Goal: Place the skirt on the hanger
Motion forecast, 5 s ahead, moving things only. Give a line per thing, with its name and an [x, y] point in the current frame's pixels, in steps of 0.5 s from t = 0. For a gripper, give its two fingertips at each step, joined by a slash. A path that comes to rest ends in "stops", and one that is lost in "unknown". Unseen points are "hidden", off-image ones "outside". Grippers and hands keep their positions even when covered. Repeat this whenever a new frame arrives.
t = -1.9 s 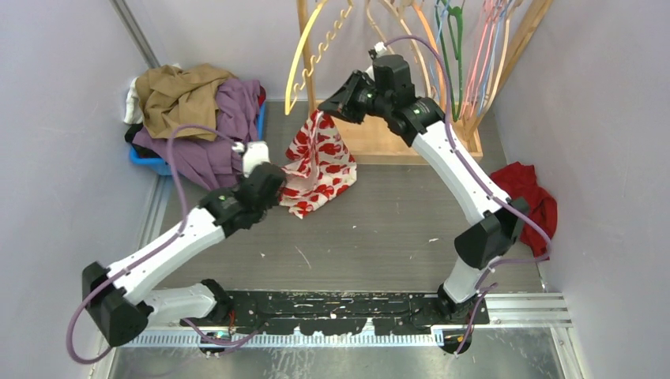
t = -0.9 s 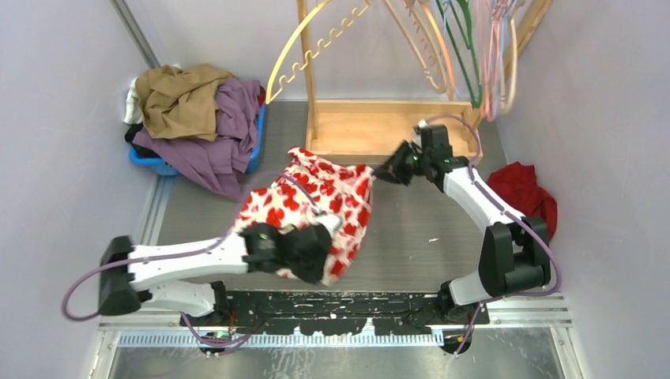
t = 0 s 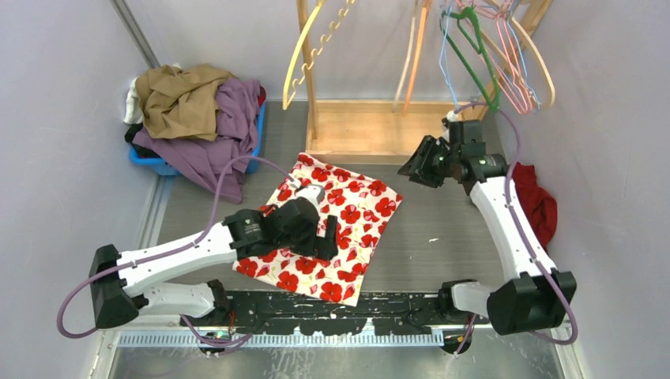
light blue wire hanger: [461, 54] [472, 51] [465, 50] [465, 52] [465, 51] [456, 46] [449, 44] [448, 44] [448, 44] [447, 48] [446, 53]
robot's left gripper: [307, 244]/[337, 251] [298, 234]/[328, 240] [297, 236]/[327, 242] [296, 235]/[326, 241] [295, 235]/[324, 241] [288, 233]/[318, 239] [284, 225]/[313, 231] stops
robot's right gripper: [400, 172]/[410, 178] [418, 123]/[421, 124] [414, 159]/[422, 163] [412, 172]/[422, 176] [419, 172]/[425, 174] [445, 71]/[463, 77] [453, 51]/[475, 53] [471, 42]/[493, 44] [471, 46]/[487, 47] [468, 51]/[470, 51] [462, 56]/[463, 56]

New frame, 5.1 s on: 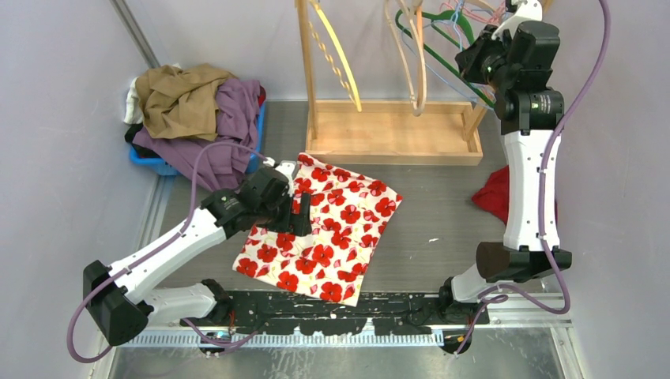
light blue wire hanger: [446, 54] [442, 56] [442, 55] [447, 55] [458, 57] [456, 61] [454, 61] [453, 61] [460, 64] [455, 61] [453, 60]
robot's left gripper: [282, 225]/[310, 229] [281, 225]/[310, 230] [279, 229]/[307, 234] [278, 229]/[306, 233] [279, 229]/[306, 233] [278, 230]/[306, 234] [275, 228]/[303, 232] [271, 227]/[298, 229] [268, 227]/[296, 228] [270, 232]/[301, 234] [270, 232]/[301, 236]
robot's right gripper: [460, 56]/[461, 56] [448, 51]/[449, 52] [440, 50]/[441, 51] [436, 47]/[438, 47] [456, 48]/[457, 49] [458, 58]/[460, 58] [462, 51]/[464, 51] [461, 52]/[462, 52] [469, 59]/[471, 59] [465, 52]/[467, 53] [460, 41]/[461, 41]

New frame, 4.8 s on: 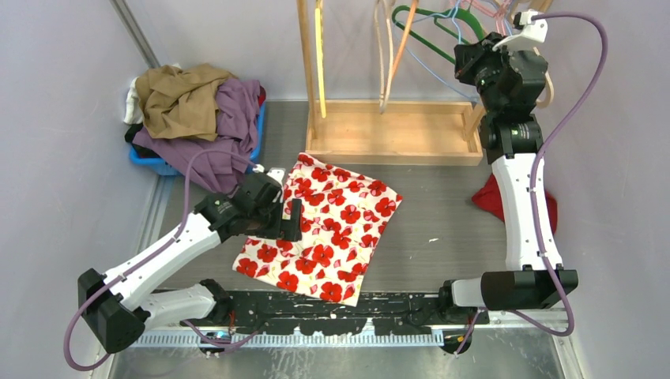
light blue wire hanger: [451, 59] [456, 62] [462, 65] [465, 72] [453, 104] [412, 148] [357, 202] [314, 241] [287, 264] [286, 274] [292, 271]
robot's left gripper: [270, 233]/[300, 236] [272, 231]/[302, 235] [274, 231]/[304, 235] [274, 231]/[304, 235] [275, 231]/[304, 235] [274, 231]/[303, 235] [263, 230]/[294, 235] [253, 238]/[283, 242] [250, 242]/[280, 247] stops
robot's right gripper: [460, 46]/[461, 46] [467, 38]/[469, 38] [488, 60]/[490, 60] [483, 72]/[485, 73] [463, 105]/[465, 105] [426, 139]/[427, 139] [374, 201]/[375, 201] [333, 241]/[334, 241] [309, 267]/[310, 267] [311, 286]/[312, 285] [316, 282]/[317, 282]

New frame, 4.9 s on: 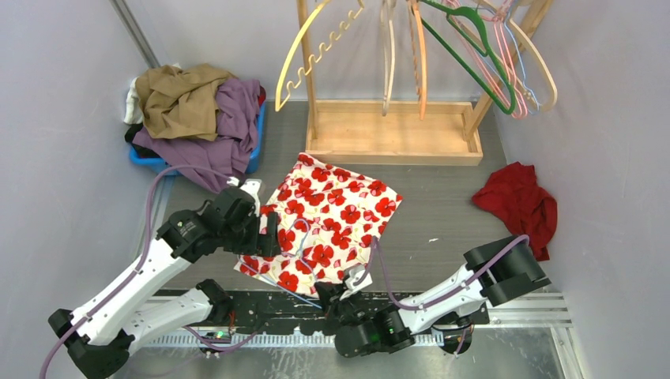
light blue wire hanger: [293, 270] [286, 275] [289, 273] [305, 273] [305, 274] [315, 268] [319, 261] [323, 255] [324, 250] [323, 246] [325, 242]
robot's left gripper: [252, 247]/[280, 250] [251, 247]/[279, 250] [251, 248]/[279, 251] [254, 248]/[281, 251] [256, 250]/[283, 252] [257, 251]/[284, 253] [258, 251]/[285, 254] [261, 253]/[287, 256] [271, 274]/[298, 279] [282, 275]/[308, 277] [298, 270]/[303, 269]
robot's right gripper: [316, 282]/[318, 281] [306, 288]/[308, 287] [306, 286]/[308, 285] [327, 284]/[329, 284] [323, 288]/[324, 287] [342, 274]/[343, 274] [338, 269]/[339, 269] [344, 256]/[345, 255] [339, 252]/[340, 252] stops

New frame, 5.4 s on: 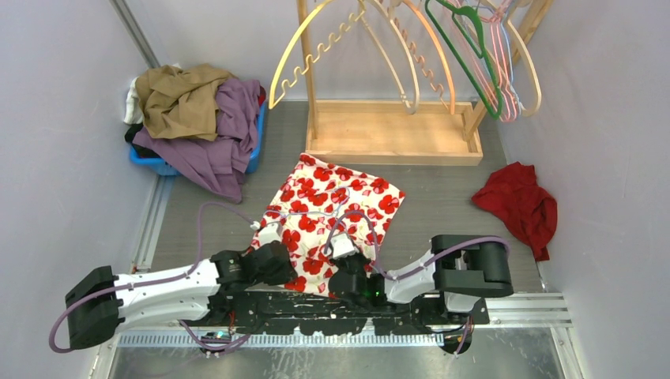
white skirt with red flowers: [325, 227] [325, 229] [324, 229] [323, 226] [328, 222] [333, 211] [335, 196] [339, 169] [363, 133] [355, 111] [356, 92]
light blue wire hanger: [331, 230] [330, 219] [336, 208] [334, 202] [338, 190] [346, 176] [353, 159] [362, 129] [382, 89] [377, 63] [376, 48]
robot's left gripper: [292, 275]/[296, 274] [287, 278]/[292, 278] [284, 281]/[290, 280] [277, 282]/[287, 281] [285, 253]/[297, 253] [281, 218]/[293, 217] [288, 217]/[299, 216] [285, 220]/[296, 219] [278, 225]/[288, 225] [273, 228]/[284, 228] [273, 238]/[284, 238]
robot's right gripper: [348, 235]/[349, 234] [348, 218]/[349, 218] [354, 207]/[355, 206] [350, 203]/[352, 202] [353, 197]/[354, 196] [364, 184]/[366, 183] [371, 170]/[372, 169] [374, 146]/[376, 146] [393, 101]/[395, 101] [383, 59]/[385, 59] [387, 36]/[389, 36]

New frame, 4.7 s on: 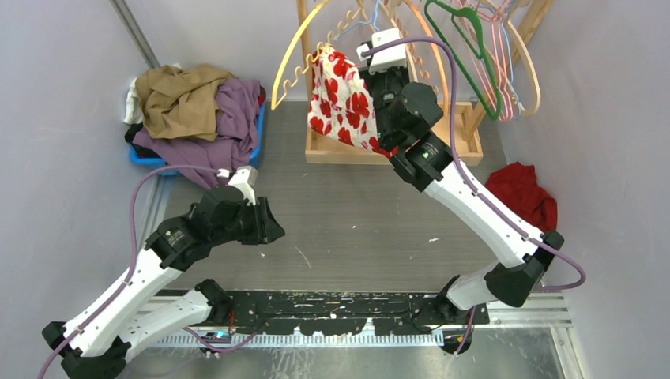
white skirt with red flowers: [351, 104] [359, 86] [354, 87] [360, 86] [366, 85] [367, 91] [367, 86] stops
robot's right gripper: [384, 48]/[386, 47] [390, 33]/[392, 32] [391, 35]/[392, 34] [397, 49]/[398, 48] [395, 53]/[404, 50] [405, 93]/[430, 90] [399, 157]/[419, 157] [397, 137]/[418, 139] [394, 125]/[397, 125] [392, 134]/[393, 134] [389, 141]/[389, 141]

